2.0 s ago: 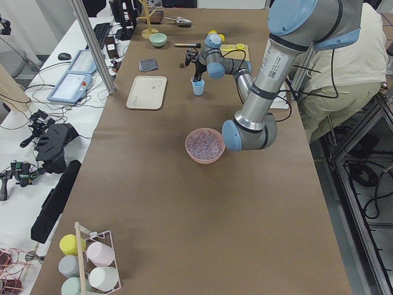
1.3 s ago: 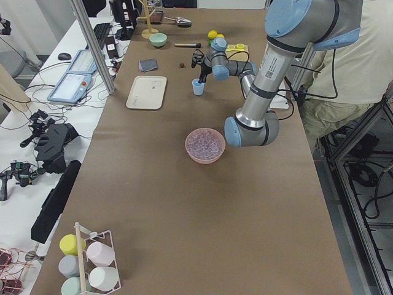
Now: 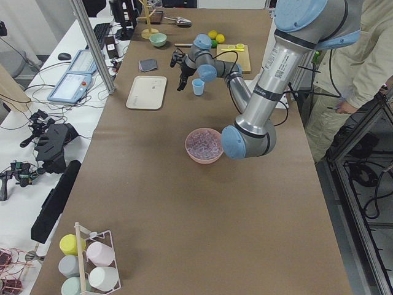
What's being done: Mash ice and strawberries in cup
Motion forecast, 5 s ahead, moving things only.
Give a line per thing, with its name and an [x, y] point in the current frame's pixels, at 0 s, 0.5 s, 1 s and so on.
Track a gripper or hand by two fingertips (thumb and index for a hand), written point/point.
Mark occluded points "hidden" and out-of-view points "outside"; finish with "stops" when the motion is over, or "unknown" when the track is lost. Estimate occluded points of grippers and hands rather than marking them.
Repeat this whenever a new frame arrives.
small red strawberry: hidden hidden hidden [182, 65] [181, 65] [180, 65] [180, 65] [183, 68] [191, 74] [197, 79] [197, 81]
human hand on the right: [336, 107]/[336, 112] [336, 113]/[338, 118] [335, 112]/[336, 117] outside outside outside [358, 116]/[356, 125] [360, 120]/[358, 130] [362, 129]/[362, 141] [364, 137]/[364, 149] [360, 146]/[360, 155]
human hand on the left: outside outside outside outside outside outside [314, 72]/[310, 74] [314, 75]/[310, 77] [313, 82]/[309, 84] [313, 87]/[309, 89] outside
robot's left gripper: [179, 91]/[181, 79] [164, 100]/[167, 88] [159, 130]/[162, 116] [149, 158]/[156, 142] [147, 165]/[155, 148] [148, 166]/[155, 149] [148, 167]/[156, 150] [149, 168]/[156, 150] stops
robot's right gripper: [186, 7]/[185, 3] [181, 26]/[181, 21] [181, 45]/[180, 39] [180, 63]/[179, 57] [183, 67]/[182, 62] [182, 67]/[182, 63] [180, 65]/[180, 62] [182, 69]/[181, 68] [194, 77]/[193, 76] [200, 81]/[199, 80] [198, 80]/[196, 78]

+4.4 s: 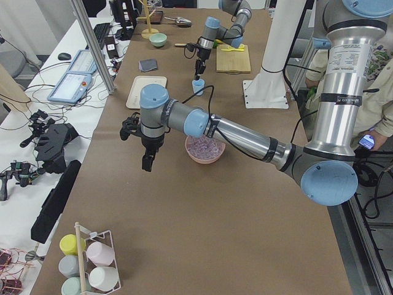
metal muddler with black tip: [188, 45] [188, 45] [188, 45] [188, 45] [188, 45] [188, 45] [188, 45] [188, 45] [188, 45] [188, 45] [185, 37]
human hand on the right: [365, 135]/[365, 148] [361, 143]/[361, 154] [357, 152]/[357, 159] [353, 156]/[354, 161] [351, 144]/[351, 149] [349, 137]/[349, 142] outside outside outside outside outside
robot's right gripper: [200, 81]/[198, 79] [198, 80]/[196, 78] [196, 75]/[194, 71] [184, 54]/[184, 49] [182, 36]/[183, 31] [180, 40]/[181, 34] [179, 44]/[180, 38] [179, 46]/[180, 40] [179, 47]/[180, 41] [179, 46]/[179, 44] [174, 41]/[175, 39]

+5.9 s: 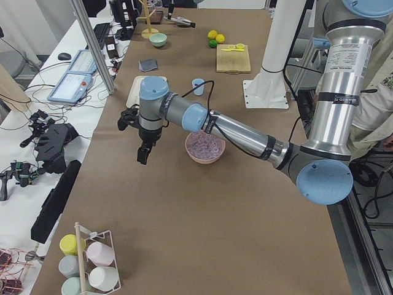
metal muddler with black tip: [181, 22] [185, 31] [190, 43] [195, 55] [196, 60] [196, 64] [194, 65] [192, 66] [191, 68] stops
human hand on the left: [317, 100]/[314, 103] [317, 90]/[313, 92] [317, 84]/[313, 86] [317, 77]/[314, 80] [316, 77]/[313, 80] stops
robot's left gripper: [143, 164]/[152, 147] [147, 183]/[153, 163] [150, 213]/[152, 191] [158, 228]/[157, 204] [160, 233]/[159, 209] [160, 236]/[159, 212] [160, 236]/[159, 212] [160, 237]/[159, 213] stops
robot's right gripper: [169, 18]/[169, 17] [175, 28]/[173, 27] [183, 39]/[180, 39] [188, 47]/[185, 47] [186, 45]/[182, 45] [194, 55]/[190, 54] [192, 53]/[188, 52] [188, 55]/[185, 55] [187, 57]/[184, 56] [188, 60]/[185, 59] [189, 63]/[186, 62]

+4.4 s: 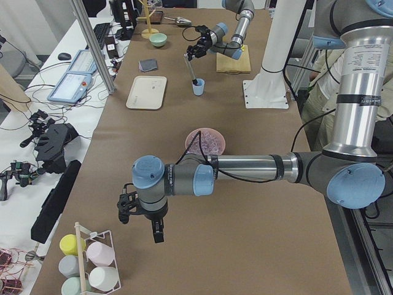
metal muddler with black tip: [191, 69] [191, 69] [192, 69] [192, 69] [192, 70] [193, 71] [193, 73] [192, 74] [190, 68] [188, 58] [184, 44]
human hand on the left: [314, 77]/[310, 80] [314, 77]/[310, 80] [314, 77]/[310, 80] [314, 77]/[310, 80] [314, 77]/[310, 80] [314, 77]/[310, 80] [314, 77]/[310, 80] [314, 77]/[310, 80] [314, 77]/[310, 80] [315, 81]/[310, 83] [316, 86]/[311, 89]
robot's left gripper: [160, 238]/[159, 214] [160, 239]/[159, 215] [161, 239]/[159, 215] [161, 239]/[159, 215] [160, 239]/[159, 215] [160, 239]/[159, 215] [161, 240]/[160, 215] [162, 240]/[160, 216] [162, 240]/[160, 216] [158, 236]/[157, 212] [145, 217]/[147, 194]
robot's right gripper: [188, 59]/[185, 58] [189, 63]/[186, 62] [189, 64]/[186, 63] [189, 59]/[186, 58] [186, 54]/[183, 54] [189, 58]/[186, 58] [190, 62]/[187, 61] [189, 65]/[186, 64] [187, 58]/[184, 57] [181, 44]/[178, 43] [168, 41]/[166, 39]

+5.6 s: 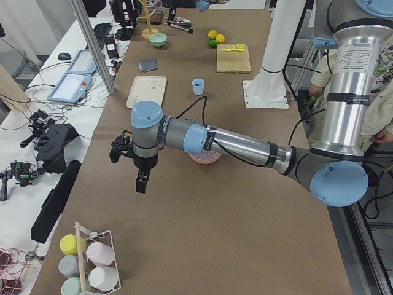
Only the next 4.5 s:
metal muddler with black tip: [179, 27] [183, 34] [187, 41] [190, 45] stops
human hand on the left: [318, 94]/[311, 96] outside outside outside outside outside [345, 154]/[342, 157] outside outside outside
robot's left gripper: [142, 192]/[148, 172] [143, 185]/[151, 166] [142, 183]/[150, 165] [142, 182]/[150, 165] [142, 182]/[150, 165] [141, 180]/[150, 163] [140, 179]/[149, 162] [142, 180]/[150, 163] [146, 183]/[153, 165] [158, 196]/[162, 176]
robot's right gripper: [168, 26]/[168, 24] [176, 31]/[177, 29] [181, 42]/[181, 40] [181, 46]/[181, 44] [181, 46]/[181, 44] [179, 45]/[180, 38] [182, 24]/[182, 17] [195, 2]/outside outside outside

